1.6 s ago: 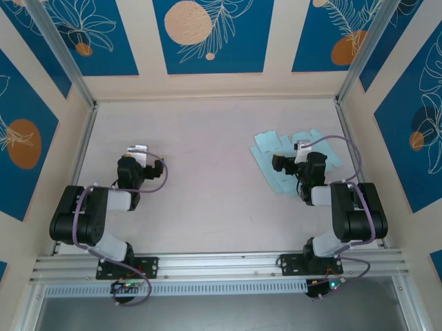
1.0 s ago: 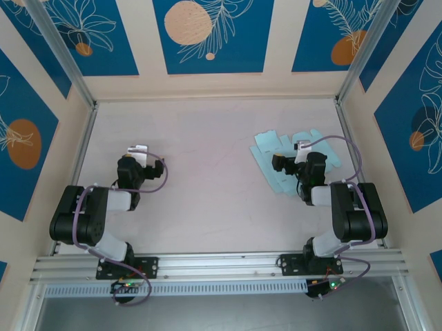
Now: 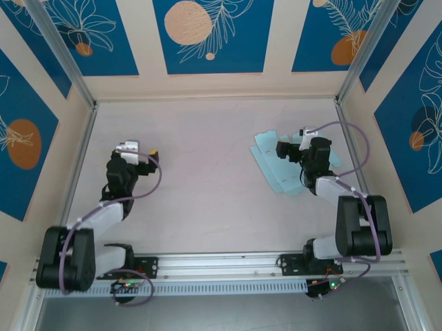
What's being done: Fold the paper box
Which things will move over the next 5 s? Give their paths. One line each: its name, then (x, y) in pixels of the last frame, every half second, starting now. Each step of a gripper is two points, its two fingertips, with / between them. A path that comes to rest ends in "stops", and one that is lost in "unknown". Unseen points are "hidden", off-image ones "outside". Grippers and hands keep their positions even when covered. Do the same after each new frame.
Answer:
light blue paper box: (294, 161) (294, 161) (294, 160) (294, 159) (257, 153) (239, 152) (230, 151) (229, 150) (232, 152) (229, 162) (225, 168)
robot's left gripper: (127, 149)/(152, 150) (141, 151)/(164, 148) (195, 153)/(216, 152) (197, 154)/(217, 152) (200, 158)/(217, 155) (193, 174)/(210, 166) (206, 173)/(216, 166) (208, 167)/(209, 167) (202, 154)/(204, 154) (203, 151)/(203, 152) (205, 147)/(205, 148)
robot's right gripper: (282, 142)/(304, 143) (293, 152)/(315, 163) (296, 180)/(312, 194) (290, 186)/(297, 194) (262, 184)/(262, 185) (244, 179)/(244, 180) (235, 178)/(235, 179) (229, 179)/(231, 182) (228, 162)/(246, 172) (258, 117)/(269, 117) (250, 129)/(257, 126)

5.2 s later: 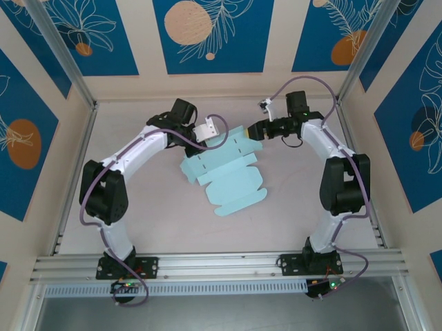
light blue paper box: (224, 168) (216, 165) (211, 158) (210, 149) (211, 149) (212, 151) (211, 153) (212, 154) (214, 157) (216, 160) (218, 165)
robot's left gripper: (205, 147)/(206, 147) (205, 138)/(207, 145) (207, 124)/(210, 132) (208, 123)/(209, 129) (209, 123)/(209, 123) (205, 129)/(205, 129) (193, 117)/(195, 124) (196, 114)/(199, 127) (199, 120)/(201, 129) (204, 130)/(204, 130) (210, 137)/(210, 137)
robot's right gripper: (245, 133)/(253, 130) (241, 141)/(242, 141) (238, 130)/(239, 130) (238, 127)/(238, 126) (238, 127)/(239, 126) (240, 130)/(240, 129) (240, 133)/(240, 132) (240, 131)/(241, 131) (239, 132)/(240, 132) (240, 133)/(240, 132) (240, 136)/(246, 132)

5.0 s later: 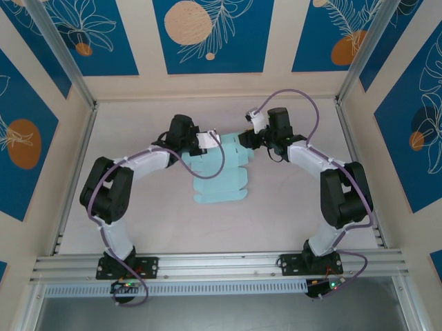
light blue paper box: (218, 165) (215, 157) (215, 150) (214, 150) (215, 150) (214, 150) (214, 152) stops
robot's left gripper: (210, 137)/(210, 137) (209, 133)/(209, 133) (208, 128)/(208, 128) (208, 127)/(208, 127) (208, 128)/(208, 128) (208, 129)/(208, 129) (208, 130)/(208, 130) (212, 133)/(212, 133) stops
robot's right gripper: (240, 136)/(246, 132) (252, 115)/(263, 116) (250, 124)/(258, 130) (230, 119)/(240, 133) (235, 117)/(242, 127) (238, 120)/(240, 124) (234, 129)/(237, 132) (234, 136)/(236, 139) (239, 146)/(243, 149) (242, 150)/(246, 152) (242, 151)/(249, 155)

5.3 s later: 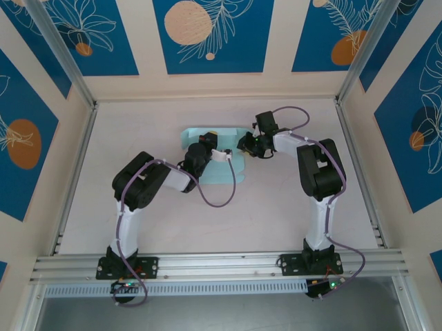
robot's right gripper: (239, 148)/(243, 150) (233, 145)/(235, 146) (233, 146)/(238, 148) (262, 124)/(268, 128) (254, 130)/(260, 133) (243, 141)/(250, 145) (236, 143)/(243, 145) (229, 148)/(235, 148) (228, 144)/(237, 142) (228, 140)/(239, 136) (232, 140)/(241, 136)

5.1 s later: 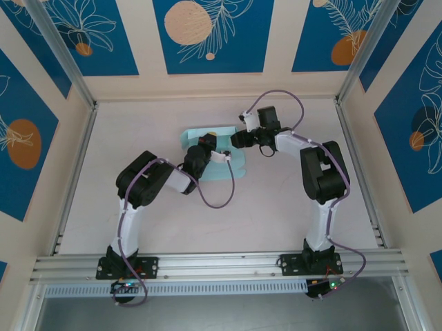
light blue paper box: (214, 152) (214, 151) (216, 153) (217, 156) (218, 159) (217, 162) (217, 165) (216, 167) stops
robot's left gripper: (215, 135)/(215, 135) (214, 135)/(214, 135) (215, 133)/(215, 134) (209, 116)/(217, 136) (148, 121)/(171, 125) (167, 146)/(187, 146) (169, 151)/(188, 150) (178, 155)/(192, 155) (184, 155)/(191, 153) (182, 160)/(191, 156) (185, 166)/(194, 162)
robot's right gripper: (231, 140)/(241, 136) (229, 137)/(236, 133) (232, 133)/(234, 132) (231, 136)/(232, 135) (233, 139)/(235, 139) (235, 147)/(236, 147) (233, 148)/(235, 148) stops

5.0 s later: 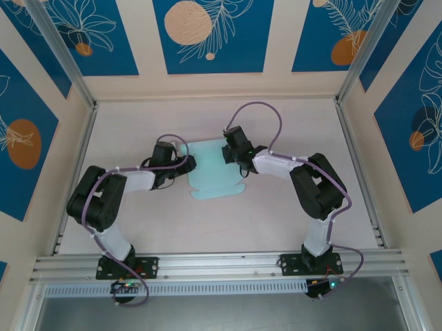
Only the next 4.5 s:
robot's left gripper: (185, 166)/(194, 162) (189, 163)/(196, 160) (184, 165)/(194, 163) (167, 152)/(186, 154) (181, 148)/(193, 154) (177, 145)/(191, 150) (182, 141)/(196, 147) (192, 147)/(205, 153) (186, 149)/(201, 154) (189, 156)/(201, 160)

